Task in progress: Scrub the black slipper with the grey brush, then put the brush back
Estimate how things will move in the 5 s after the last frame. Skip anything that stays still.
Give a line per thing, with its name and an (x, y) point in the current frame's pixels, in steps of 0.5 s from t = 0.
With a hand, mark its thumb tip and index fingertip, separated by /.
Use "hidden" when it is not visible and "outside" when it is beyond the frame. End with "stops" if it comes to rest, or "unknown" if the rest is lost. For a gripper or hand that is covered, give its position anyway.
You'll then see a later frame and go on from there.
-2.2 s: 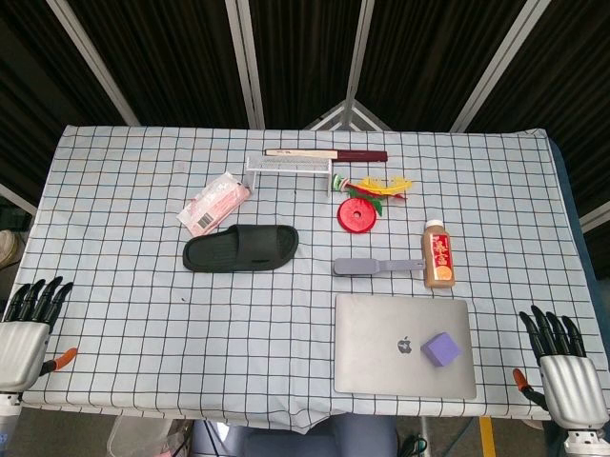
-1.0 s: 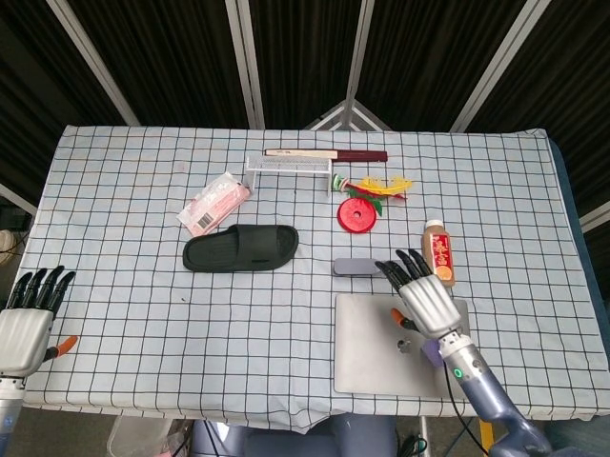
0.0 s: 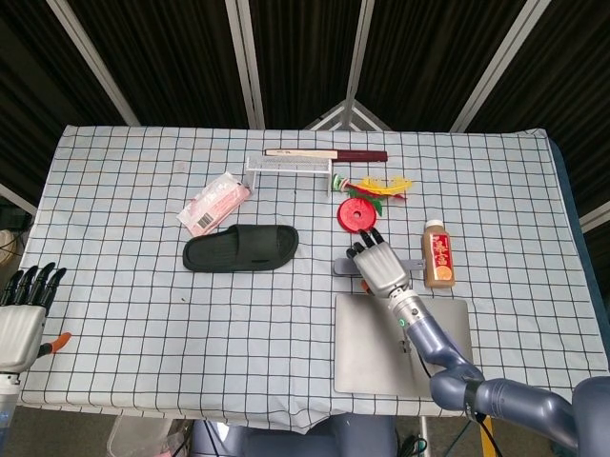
grey brush: (376, 267) (376, 267) (375, 266) (375, 265) (375, 266) (376, 267) (379, 262) (372, 256) (351, 249) (337, 246) (329, 244)
left robot hand: (70, 334)/(66, 268) (72, 335)/(70, 269) (73, 335)/(71, 269) (74, 335)/(71, 270) (74, 336)/(72, 270) (74, 337)/(73, 271) (82, 335)/(85, 272) (101, 320)/(112, 266) (147, 293)/(165, 251) (187, 284)/(208, 247) (193, 290)/(213, 257)
right robot hand: (363, 282)/(348, 254) (369, 279)/(355, 252) (365, 279)/(351, 254) (362, 279)/(349, 255) (361, 278)/(350, 255) (361, 278)/(351, 255) (363, 274)/(353, 250) (355, 268)/(344, 243) (333, 262)/(322, 236) (320, 258)/(309, 234) (313, 257)/(301, 232)

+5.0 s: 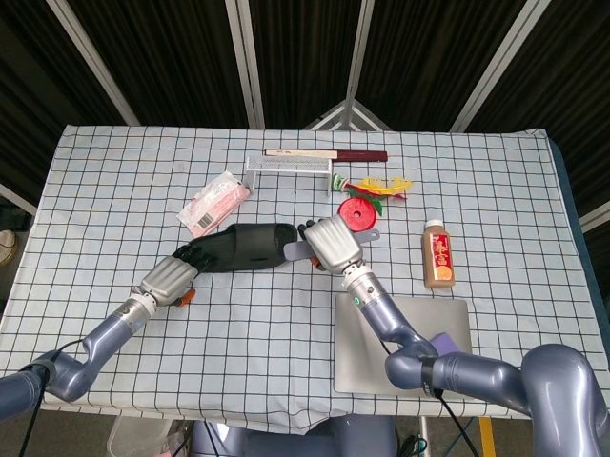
grey brush: (329, 244) (313, 234) (297, 244) (287, 247) (289, 245) (307, 239) (304, 245) (301, 249) (312, 244) (320, 241) (361, 242)
black slipper: (240, 248) (241, 246) (241, 245) (246, 246) (257, 252) stops
pink wipes packet: (213, 205) (214, 202) (215, 201) (216, 201) (216, 209) (214, 216) stops
left robot hand: (193, 290)/(213, 257) (196, 288)/(215, 256) (197, 287)/(216, 255) (203, 289)/(222, 257) (211, 298)/(232, 267) (213, 302)/(235, 271) (213, 302)/(235, 271) (214, 302)/(235, 270) (214, 302)/(235, 270) (217, 318)/(238, 270) (183, 319)/(199, 261)
right robot hand: (313, 257)/(301, 232) (295, 247)/(285, 220) (281, 254)/(275, 228) (270, 258)/(264, 233) (273, 255)/(265, 230) (291, 250)/(283, 225) (289, 256)/(282, 232) (286, 260)/(280, 237) (296, 254)/(289, 229) (303, 251)/(295, 225) (344, 253)/(335, 227)

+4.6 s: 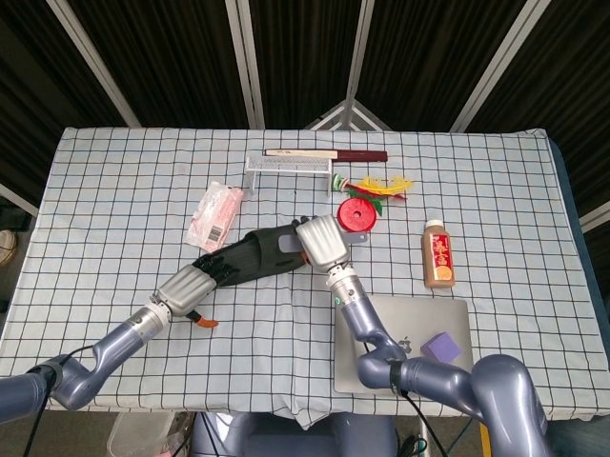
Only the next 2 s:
grey brush: (320, 241) (371, 243) (405, 248) (410, 256) (409, 256)
left robot hand: (218, 323)/(238, 270) (175, 319)/(189, 258) (146, 316)/(157, 252) (140, 320)/(149, 255) (137, 325)/(146, 259)
right robot hand: (304, 251)/(295, 226) (353, 253)/(345, 227) (386, 258)/(378, 232) (385, 265)/(376, 236) (378, 266)/(365, 230)

